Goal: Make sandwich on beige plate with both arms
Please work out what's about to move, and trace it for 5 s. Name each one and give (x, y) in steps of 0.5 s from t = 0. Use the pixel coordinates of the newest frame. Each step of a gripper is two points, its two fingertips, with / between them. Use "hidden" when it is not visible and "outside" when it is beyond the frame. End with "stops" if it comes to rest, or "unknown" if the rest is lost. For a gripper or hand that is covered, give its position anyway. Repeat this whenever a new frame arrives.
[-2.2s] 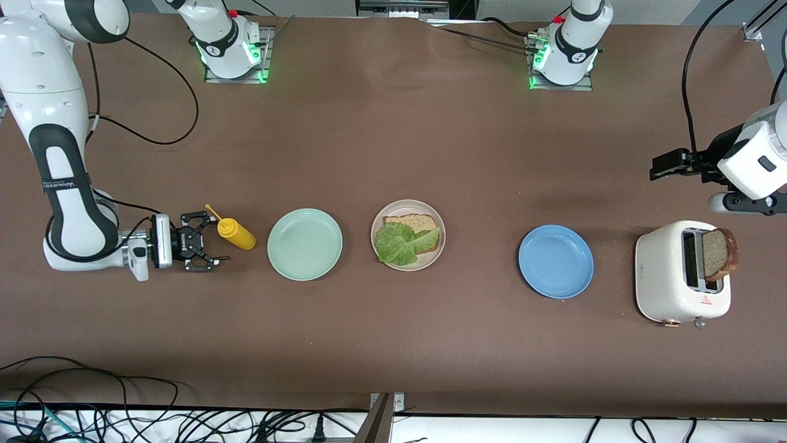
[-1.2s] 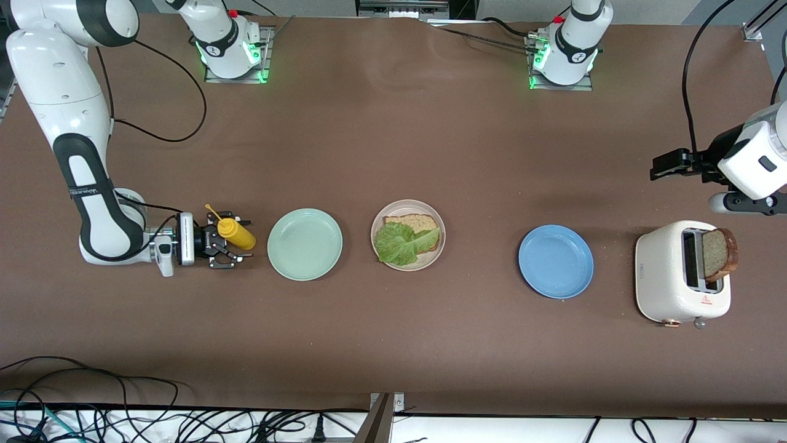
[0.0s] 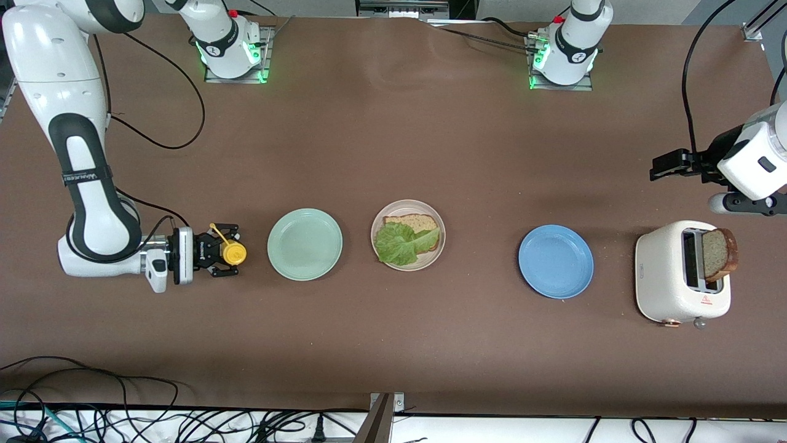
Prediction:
yellow mustard bottle: (232, 252) (252, 266) (308, 259) (348, 247) (363, 229) (365, 226) (366, 225) (353, 232) (330, 248) (286, 260) (235, 263)
robot's right gripper: (251, 249)/(251, 247) (257, 260)/(257, 258) (297, 252)/(298, 251) (321, 242)/(322, 241) (346, 231)/(346, 230) (350, 230)/(350, 229) (349, 229)/(349, 227) (335, 236)/(335, 235) (310, 243)/(311, 242) (273, 257)/(273, 256) (238, 259)/(239, 257)

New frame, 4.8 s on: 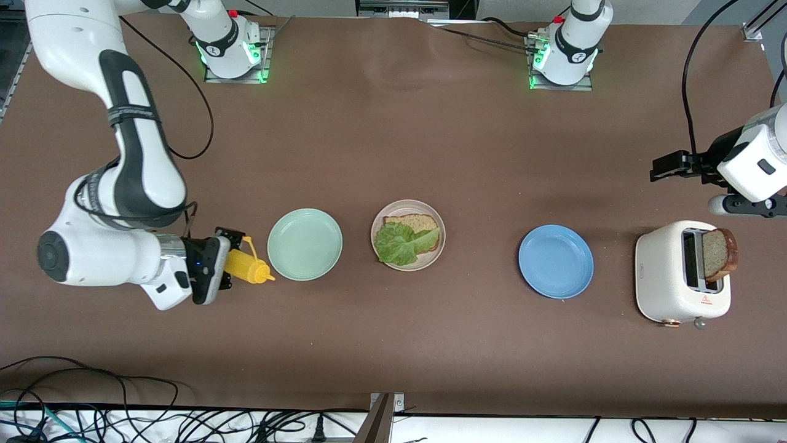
yellow mustard bottle: (246, 266) (222, 257) (220, 247) (217, 237) (220, 233) (225, 232) (231, 231) stops
robot's left gripper: (653, 176)/(700, 178) (653, 176)/(700, 178) (652, 176)/(700, 178) (652, 176)/(700, 178) (652, 176)/(700, 178) (652, 176)/(700, 178) (652, 176)/(700, 178) (652, 176)/(700, 178) (652, 176)/(700, 178) (669, 185)/(716, 185) (693, 217)/(740, 217)
robot's right gripper: (244, 261)/(245, 259) (229, 256)/(229, 254) (233, 247)/(233, 245) (243, 235)/(243, 234) (248, 233)/(248, 232) (254, 232)/(254, 230) (255, 238)/(253, 225) (244, 247)/(241, 214) (213, 243)/(211, 211) (174, 241)/(172, 206) (136, 242)/(135, 204)

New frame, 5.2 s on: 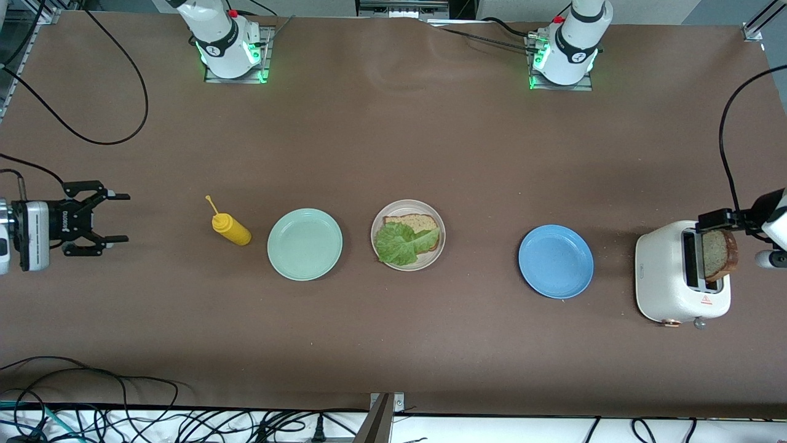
slice of toast: (716, 255) (716, 255) (716, 255) (716, 255) (716, 255) (716, 255) (716, 255) (720, 255) (720, 253) (679, 247) (624, 239)
robot's left gripper: (698, 227)/(744, 229) (705, 242)/(750, 246) (709, 246)/(754, 251) (713, 251)/(757, 254) (706, 253)/(748, 256) (716, 255)/(728, 256) (718, 256)/(723, 256) (725, 254)/(729, 254) (732, 250)/(736, 250) (709, 243)/(714, 244) (640, 237)/(643, 237)
robot's right gripper: (128, 237)/(130, 198) (89, 212)/(108, 175) (77, 202)/(108, 169) (77, 173)/(121, 157) (63, 159)/(111, 151) (49, 162)/(98, 156) (50, 146)/(97, 141) (54, 146)/(101, 140) (50, 147)/(98, 145) stops

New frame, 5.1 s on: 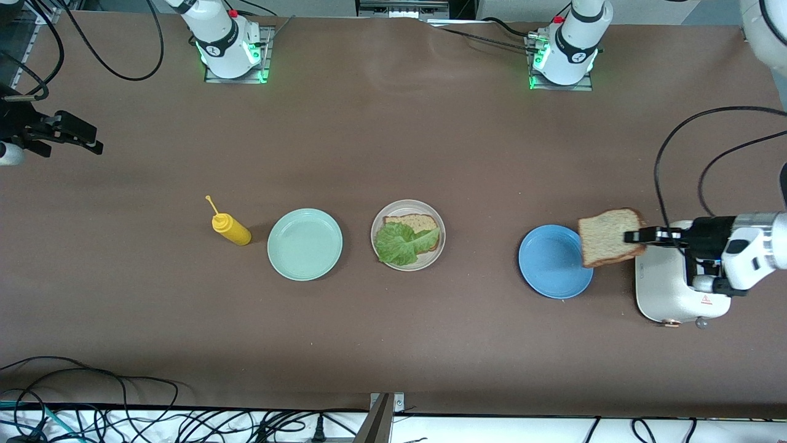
slice of toast: (611, 237) (539, 231) (482, 217) (453, 225) (424, 234) (410, 236) (409, 234) (408, 237) (412, 237) stops
robot's left gripper: (624, 236)/(627, 237) (553, 234)/(554, 234) (497, 221)/(498, 221) (451, 227)/(452, 227) (432, 238)/(433, 238) (420, 238)/(422, 237) (417, 236)/(418, 235) (419, 238)/(421, 238) (420, 244)/(435, 241) (436, 253)/(454, 250) (462, 261)/(483, 261)

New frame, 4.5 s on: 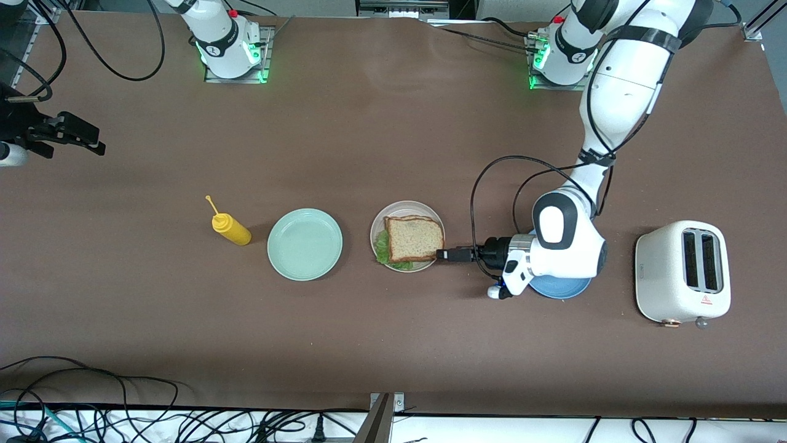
robot's left gripper: (437, 253)/(455, 250) (463, 261)/(484, 261) (507, 255)/(535, 259) (559, 251)/(593, 257) (597, 255)/(635, 259) (615, 251)/(654, 254) (633, 225)/(677, 229) (646, 177)/(694, 181) (654, 136)/(704, 142) (668, 127)/(721, 131) (670, 134)/(724, 139)

